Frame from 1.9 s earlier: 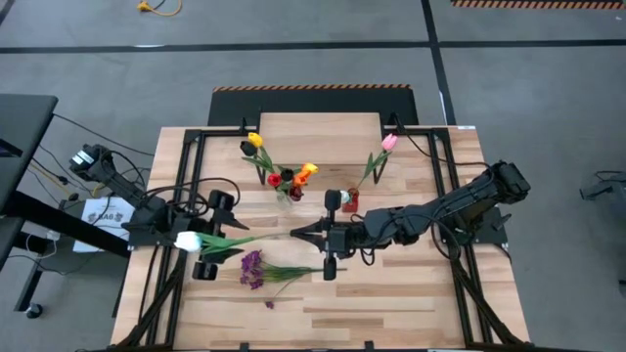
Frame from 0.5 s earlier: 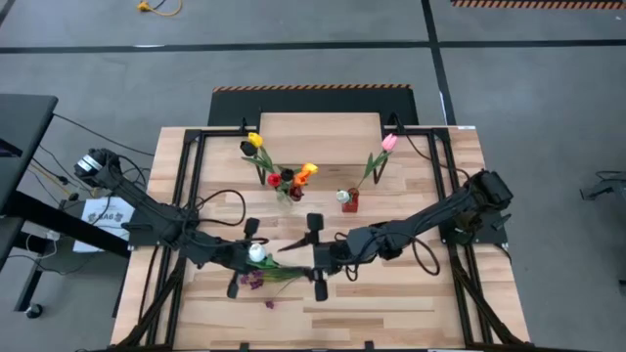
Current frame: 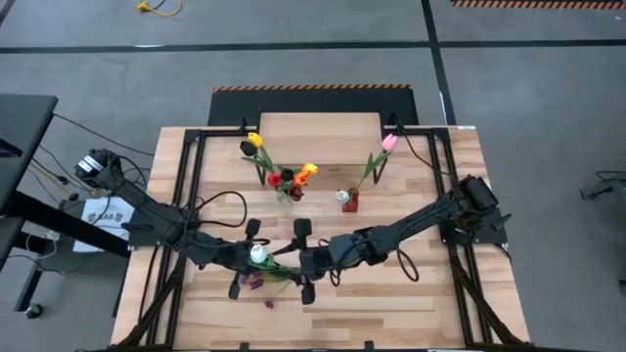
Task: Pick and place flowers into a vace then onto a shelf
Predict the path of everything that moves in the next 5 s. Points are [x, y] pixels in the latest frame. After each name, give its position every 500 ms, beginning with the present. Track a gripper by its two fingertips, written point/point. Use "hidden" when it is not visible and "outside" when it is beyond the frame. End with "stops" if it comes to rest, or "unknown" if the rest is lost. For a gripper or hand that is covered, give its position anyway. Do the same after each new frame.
white tulip: [265, 260] [265, 266] [294, 262] [369, 216] [379, 190] [370, 171] [366, 166] [365, 165] [361, 173] [355, 182] [350, 192]
robot's left gripper: [279, 266]/[279, 266] [280, 264]/[279, 266] [274, 248]/[274, 253] [264, 252]/[264, 257] [260, 257]/[260, 262] stops
robot's right gripper: [269, 270]/[268, 254] [268, 261]/[268, 260] [296, 256]/[296, 256] [361, 221]/[361, 221] [372, 185]/[372, 185] [362, 170]/[362, 170] [359, 169]/[359, 169] [359, 170]/[359, 170] [353, 181]/[355, 178] [351, 184]/[354, 181] [350, 191]/[353, 186]

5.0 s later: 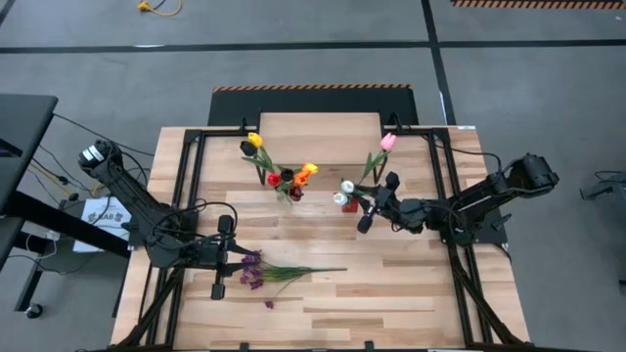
purple flower bunch: [277, 274] [277, 274] [277, 274] [277, 274] [277, 274] [277, 274] [277, 274] [275, 295] [274, 316] [308, 344] [270, 323]
robot's left gripper: [261, 257]/[260, 262] [261, 257]/[260, 262] [261, 257]/[260, 262] [261, 256]/[260, 262] [261, 257]/[260, 263] [261, 258]/[260, 263] [261, 258]/[260, 263] [261, 258]/[260, 263] [261, 257]/[261, 262] [263, 252]/[263, 257] [288, 268]/[286, 273]
robot's right gripper: [350, 191]/[353, 186] [351, 196]/[359, 184] [365, 207]/[371, 195] [366, 251]/[367, 239] [339, 269]/[340, 259] [327, 277]/[327, 268] [334, 272]/[334, 265] [332, 273]/[332, 273] [334, 290]/[334, 290] [341, 310]/[341, 310] [311, 278]/[311, 278]

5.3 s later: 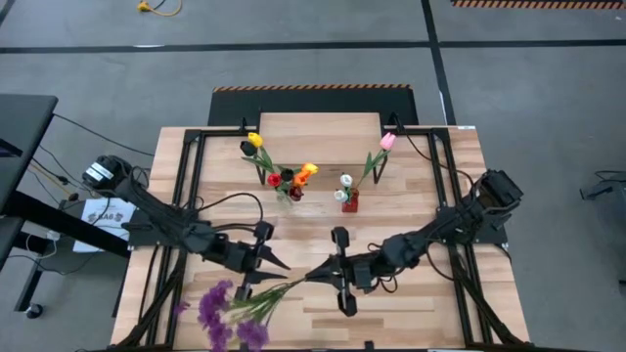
purple flower bunch: [246, 311] [249, 297] [252, 283] [254, 269] [278, 258] [288, 257] [302, 263] [350, 255] [395, 198] [384, 174] [369, 168]
robot's left gripper: [290, 271]/[288, 277] [285, 266]/[282, 277] [284, 261]/[282, 271] [293, 268]/[293, 268] [301, 262]/[301, 262] [303, 258]/[303, 258] [302, 257]/[301, 260] [284, 251]/[284, 254] [248, 247]/[248, 250] stops
robot's right gripper: [306, 277]/[306, 277] [301, 266]/[301, 266] [299, 263]/[299, 263] [300, 268]/[299, 257] [300, 270]/[299, 253] [290, 256]/[290, 246] [295, 255]/[295, 255] [335, 249]/[335, 249] [379, 198]/[379, 198] [362, 173]/[363, 173] [354, 174]/[354, 174]

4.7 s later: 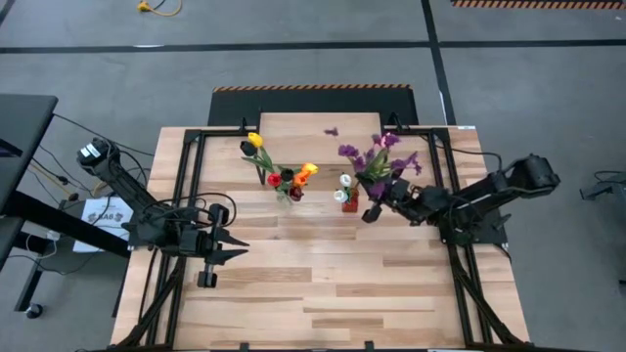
white tulip: [348, 187] [345, 175] stops
purple flower bunch: [374, 167] [368, 169] [368, 173] [373, 184] stops
robot's left gripper: [248, 247]/[248, 251] [248, 247]/[248, 251] [248, 247]/[248, 250] [248, 247]/[248, 250] [248, 246]/[248, 250] [248, 246]/[248, 250] [246, 243]/[246, 247] [241, 235]/[240, 239] [230, 234]/[229, 237] [215, 217]/[214, 221] [209, 202]/[208, 205]
robot's right gripper: [357, 174]/[357, 173] [354, 175]/[354, 175] [352, 181]/[354, 178] [352, 191]/[360, 180] [351, 197]/[360, 184] [356, 203]/[364, 189] [370, 211]/[377, 196] [376, 225]/[382, 211] [368, 221]/[376, 209] [364, 213]/[375, 205] [359, 203]/[372, 195]

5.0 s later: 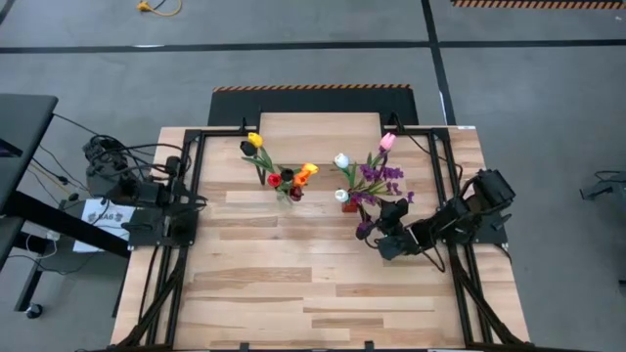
purple flower bunch: [374, 185] [374, 185] [374, 185] [374, 184] [373, 183] [373, 183] [373, 183] [373, 183] [370, 182] [369, 180] [380, 174]
pink tulip: [377, 159] [377, 159] [377, 159] [378, 159] [379, 159] [378, 158] [378, 157] [378, 156] [376, 155] [368, 151] [375, 140]
robot's right gripper: [359, 203]/[372, 196] [349, 207]/[364, 196] [349, 202]/[364, 191] [348, 196]/[364, 187] [345, 193]/[361, 183] [346, 191]/[359, 183] [349, 189]/[356, 185] [349, 189]/[356, 185] [346, 189]/[353, 184] [339, 191]/[345, 185] [346, 185]/[352, 179]

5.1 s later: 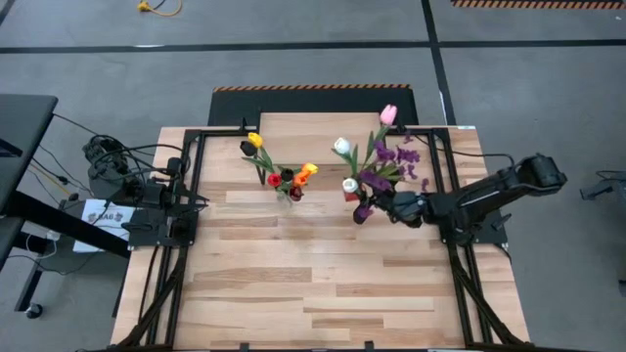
white tulip: [347, 159] [350, 137] [339, 127] [350, 102] [357, 94] [356, 96] stops
purple flower bunch: [382, 172] [388, 145] [381, 129] [388, 108] [393, 101] [391, 102] [388, 105] stops
red vase: [353, 191] [355, 171] [351, 161] [358, 143] stops
pink tulip: [378, 138] [381, 115] [367, 100] [379, 82] [385, 75] [383, 77] stops
short white flower: [350, 186] [354, 162] [346, 151] [354, 126] [360, 119] stops
robot's right gripper: [348, 182]/[354, 175] [351, 162]/[356, 155] [346, 150]/[351, 143] [354, 132]/[359, 126] [358, 124]/[363, 119] [355, 127]/[361, 120] [349, 133]/[358, 123] stops

